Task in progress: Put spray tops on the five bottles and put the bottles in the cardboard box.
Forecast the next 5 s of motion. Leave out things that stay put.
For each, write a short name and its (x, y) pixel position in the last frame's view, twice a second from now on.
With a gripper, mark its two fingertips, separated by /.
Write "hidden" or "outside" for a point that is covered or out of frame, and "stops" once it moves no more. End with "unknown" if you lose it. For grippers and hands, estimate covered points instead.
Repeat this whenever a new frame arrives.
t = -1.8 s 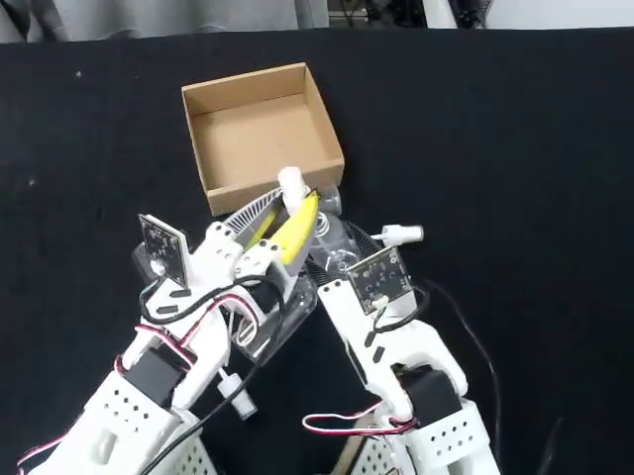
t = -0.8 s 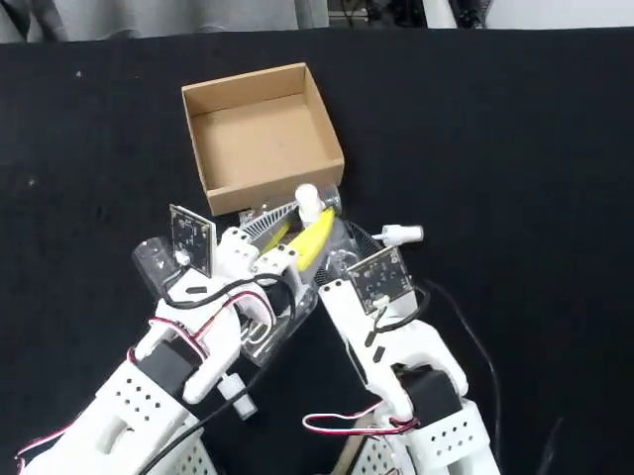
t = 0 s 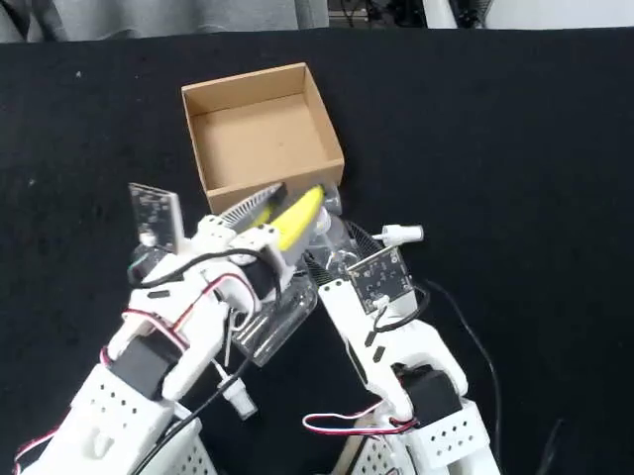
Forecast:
clear plastic bottle: (333, 248) (332, 248) (329, 248) (322, 248) (315, 249) (313, 246) (312, 241) (311, 234) (323, 229) stops
white spray top: (321, 222) (320, 221) (317, 222) (312, 226) (307, 230) (308, 235) (310, 236) (311, 233) (323, 226) stops
left gripper: (284, 184)/(323, 185) (247, 170)/(284, 167) (228, 166)/(265, 162) (239, 176)/(275, 175) (250, 185)/(286, 188) (258, 192)/(294, 197) (252, 193)/(288, 196) (213, 183)/(247, 175) (210, 184)/(243, 171) (207, 183)/(238, 170) (203, 183)/(234, 170)
right gripper: (300, 246)/(344, 220) (300, 244)/(345, 217) (297, 244)/(342, 216) (289, 247)/(333, 217) (282, 250)/(325, 218) (280, 251)/(323, 220) (281, 251)/(324, 219) (287, 246)/(331, 216) (298, 240)/(344, 211) stops

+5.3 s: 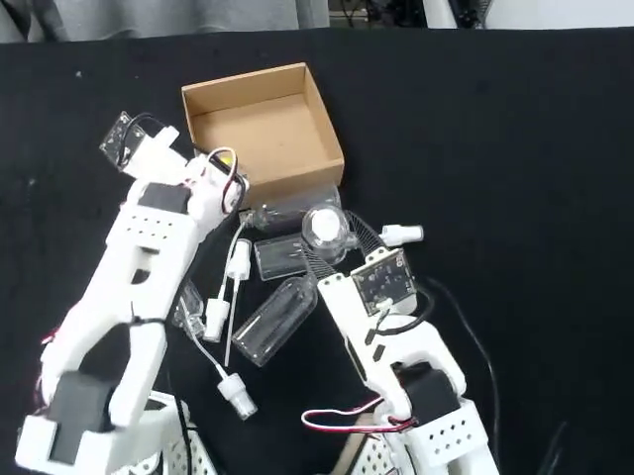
clear plastic bottle: (326, 228) (326, 228) (326, 227) (327, 226) (328, 226) (334, 223) (342, 220) (352, 207) (362, 179) (344, 144) (306, 103)
white spray top: (326, 225) (326, 225) (326, 224) (327, 223) (328, 223) (334, 220) (341, 217) (354, 207) (368, 186) (348, 132) (306, 77)
clear plastic bottle: (293, 209) (293, 209) (296, 219) (301, 235) (305, 251) stops
clear plastic bottle: (305, 253) (305, 253) (305, 262) (304, 277) (303, 292) stops
clear plastic bottle: (278, 318) (278, 318) (281, 322) (286, 329) (290, 335) stops
white spray top: (222, 293) (222, 293) (220, 297) (216, 303) (212, 310) stops
white spray top: (376, 237) (376, 237) (377, 244) (378, 255) (378, 266) stops
left gripper: (201, 182)/(232, 170) (199, 193)/(228, 183) (198, 199)/(226, 189) (198, 200)/(225, 192) (197, 201)/(224, 194) (156, 202)/(185, 196) (119, 208)/(149, 204) (103, 232)/(129, 229) (107, 243)/(132, 241) (107, 246)/(130, 244) (99, 250)/(120, 244)
right gripper: (300, 238)/(347, 210) (300, 238)/(347, 210) (301, 238)/(347, 210) (301, 238)/(349, 209) (302, 237)/(350, 209) (309, 234)/(357, 208) (316, 228)/(365, 204) (324, 215)/(376, 190) (330, 188)/(387, 160) (313, 147)/(370, 120) (274, 103)/(328, 82)

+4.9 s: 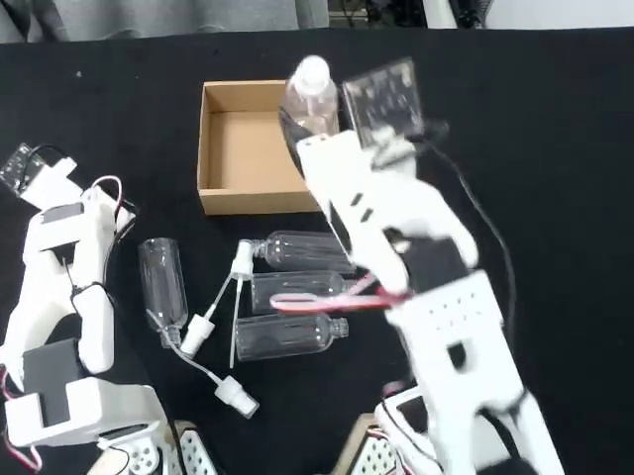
clear plastic bottle: (312, 109) (282, 81) (262, 75) (249, 85) (236, 95) (232, 98) stops
white spray top: (312, 84) (279, 49) (259, 43) (246, 54) (233, 66) (229, 70) stops
right gripper: (279, 109)/(334, 87) (255, 79)/(303, 62) (237, 72)/(283, 57) (225, 80)/(269, 66) (212, 88)/(255, 74) (209, 90)/(251, 78) (208, 92)/(250, 79) (208, 96)/(252, 83) (211, 101)/(261, 88) (213, 106)/(268, 94) (216, 112)/(273, 98)

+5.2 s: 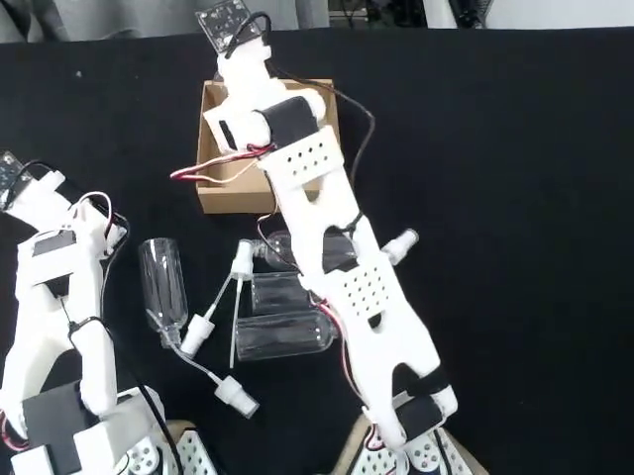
clear plastic bottle: (303, 292) (303, 292) (303, 292) (303, 292) (303, 292) (303, 292) (303, 292) (302, 294) (304, 301) (308, 307) (308, 310)
clear plastic bottle: (290, 335) (290, 335) (290, 335) (290, 335) (290, 335) (290, 335) (290, 335) (290, 337) (291, 346) (293, 354) (294, 356)
right gripper: (218, 115)/(274, 100) (227, 131)/(278, 105) (238, 159)/(282, 126) (250, 192)/(286, 153) (263, 224)/(290, 180) (276, 254)/(292, 207) (283, 270)/(295, 221) (284, 278)/(298, 227) (285, 282)/(301, 230) (296, 277)/(310, 233) (299, 269)/(315, 227)

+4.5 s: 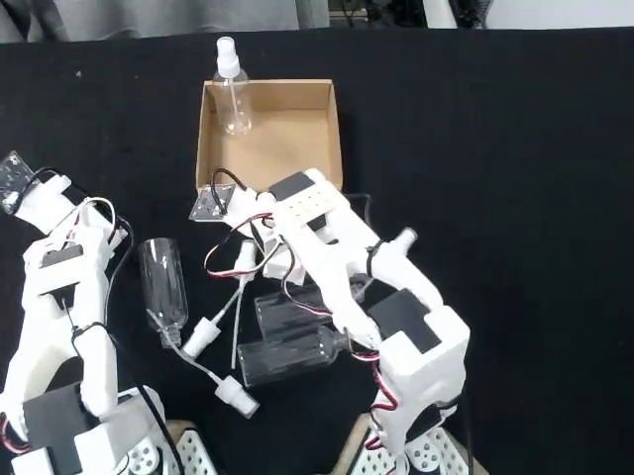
clear plastic bottle: (307, 251) (312, 246) (316, 241) (327, 242) (323, 242) (321, 237) (337, 235) (352, 233) (363, 235) (374, 231) (374, 231)
white spray top: (220, 315) (217, 305) (215, 295) (221, 256) (258, 222) stops
left gripper: (99, 260)/(117, 249) (99, 260)/(117, 249) (99, 260)/(117, 249) (99, 260)/(117, 249) (99, 260)/(117, 249) (99, 260)/(117, 249) (99, 261)/(117, 250) (99, 261)/(117, 252) (100, 258)/(118, 250) (116, 235)/(132, 234) (173, 196)/(187, 203)
right gripper: (297, 276)/(311, 234) (299, 268)/(316, 226) (302, 261)/(320, 219) (304, 256)/(328, 217) (306, 258)/(335, 221) (307, 254)/(341, 218) (315, 248)/(355, 215) (324, 241)/(369, 212) (333, 229)/(383, 209) (347, 218)/(398, 205) (347, 217)/(398, 205)

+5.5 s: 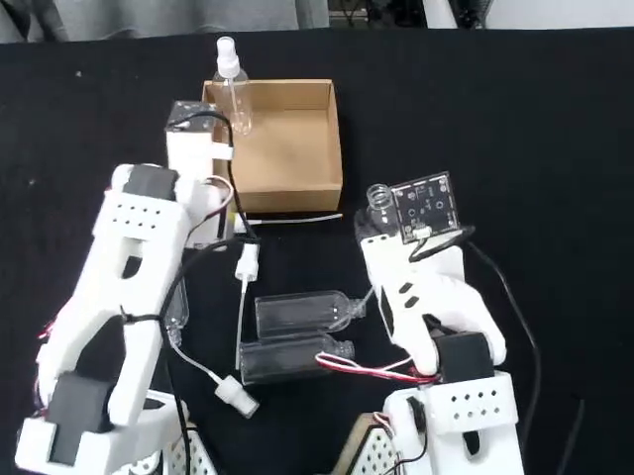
clear plastic bottle: (383, 229) (384, 229) (384, 229) (384, 228) (384, 228) (384, 228) (384, 228) (386, 222) (374, 217) (374, 213) (372, 210)
white spray top: (244, 288) (244, 288) (244, 288) (242, 287) (240, 287) (237, 280) (235, 273) (234, 253) (214, 234) (195, 214) (180, 200)
left gripper: (228, 203)/(234, 218) (253, 215)/(258, 234) (250, 237)/(252, 257) (247, 244)/(249, 261) (245, 251)/(247, 264) (244, 240)/(249, 252) (244, 229)/(252, 239) (229, 211)/(242, 217) (198, 194)/(217, 192) (174, 187)/(195, 180) (157, 182)/(176, 171)
right gripper: (356, 214)/(408, 203) (357, 214)/(409, 203) (357, 214)/(409, 203) (357, 213)/(409, 202) (357, 212)/(409, 202) (357, 212)/(409, 202) (357, 212)/(409, 202) (358, 206)/(412, 198) (344, 205)/(398, 192) (345, 200)/(397, 187) (344, 196)/(394, 183)

